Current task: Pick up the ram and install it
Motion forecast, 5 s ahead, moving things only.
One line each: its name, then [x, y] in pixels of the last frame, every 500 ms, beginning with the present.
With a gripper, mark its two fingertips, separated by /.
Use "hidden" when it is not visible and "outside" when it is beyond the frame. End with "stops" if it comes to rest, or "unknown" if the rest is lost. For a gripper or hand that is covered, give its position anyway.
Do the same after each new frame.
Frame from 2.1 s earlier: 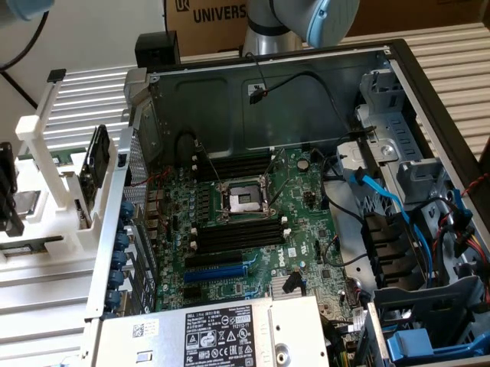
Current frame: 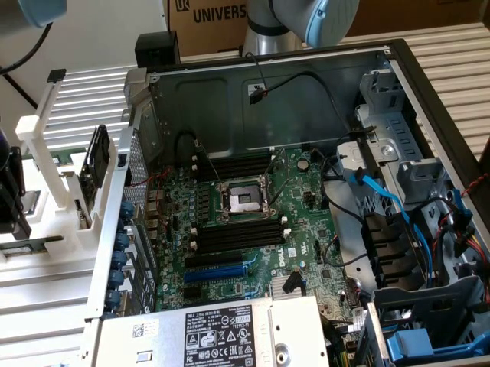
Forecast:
black robot gripper: [22, 240]/[25, 229] [22, 240]/[25, 229] [22, 241]/[26, 229] [22, 242]/[26, 230] [23, 242]/[27, 231] [23, 243]/[27, 231] [25, 244]/[29, 232] [27, 244]/[31, 232] [29, 246]/[33, 234] [31, 247]/[35, 235] [32, 249]/[36, 237]

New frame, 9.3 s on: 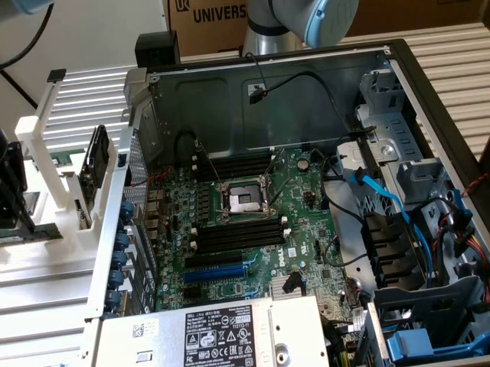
green RAM stick: [15, 236] [7, 223] [3, 210] [2, 197] [1, 184] [0, 171] [6, 153] [16, 133] [26, 112] [38, 98] [57, 95]
black robot gripper: [27, 235]/[28, 231] [18, 222]/[20, 218] [12, 209]/[13, 205] [8, 195]/[9, 191] [5, 182]/[5, 178] [1, 168]/[2, 164] [8, 150]/[8, 146] [22, 128]/[23, 125] [35, 107]/[37, 103] [51, 93]/[52, 89] [70, 91]/[70, 87]

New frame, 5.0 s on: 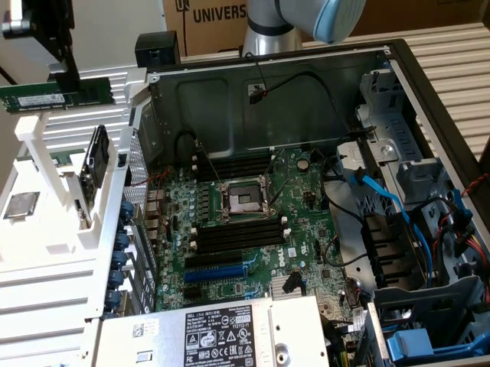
green RAM stick: [57, 95] [76, 91] [95, 89] [114, 86] [133, 84] [152, 81] [167, 81] [181, 81] [196, 82] [210, 82] [217, 86]
black robot gripper: [70, 91]/[70, 87] [90, 88]/[91, 84] [110, 85]/[110, 81] [129, 83]/[129, 79] [148, 81]/[149, 77] [168, 79]/[168, 75] [183, 79]/[183, 75] [197, 79]/[197, 75] [212, 79]/[212, 75] [226, 79]/[226, 76] [233, 84]/[233, 80]

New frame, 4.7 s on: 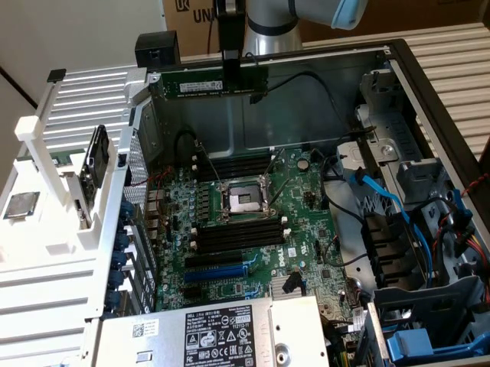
green RAM stick: [216, 82] [219, 89] [221, 96] [224, 103] [225, 106] [225, 107] [225, 109] [225, 110] [225, 113] [226, 119] [226, 123]
black robot gripper: [232, 80]/[232, 76] [234, 86]/[234, 83] [237, 93]/[237, 90] [239, 100]/[239, 96] [240, 103]/[240, 99] [240, 104]/[240, 100] [240, 105]/[240, 102] [240, 107]/[240, 104] [240, 110]/[240, 106] [241, 116]/[241, 112] [241, 120]/[241, 116]

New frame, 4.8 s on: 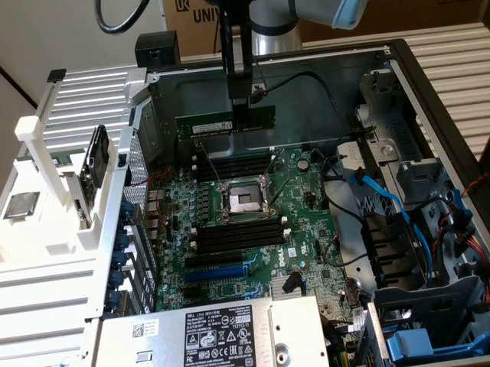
green RAM stick: [226, 122] [227, 124] [228, 126] [229, 127] [230, 128] [230, 129] [231, 130] [232, 130] [232, 131] [232, 133] [232, 135]
black robot gripper: [241, 119]/[241, 115] [242, 121]/[242, 117] [243, 123]/[243, 119] [243, 125]/[243, 121] [244, 126]/[244, 122] [245, 127]/[245, 123] [245, 127]/[245, 123] [246, 128]/[246, 124] [246, 129]/[246, 125] [246, 131]/[246, 127] [247, 133]/[247, 129]

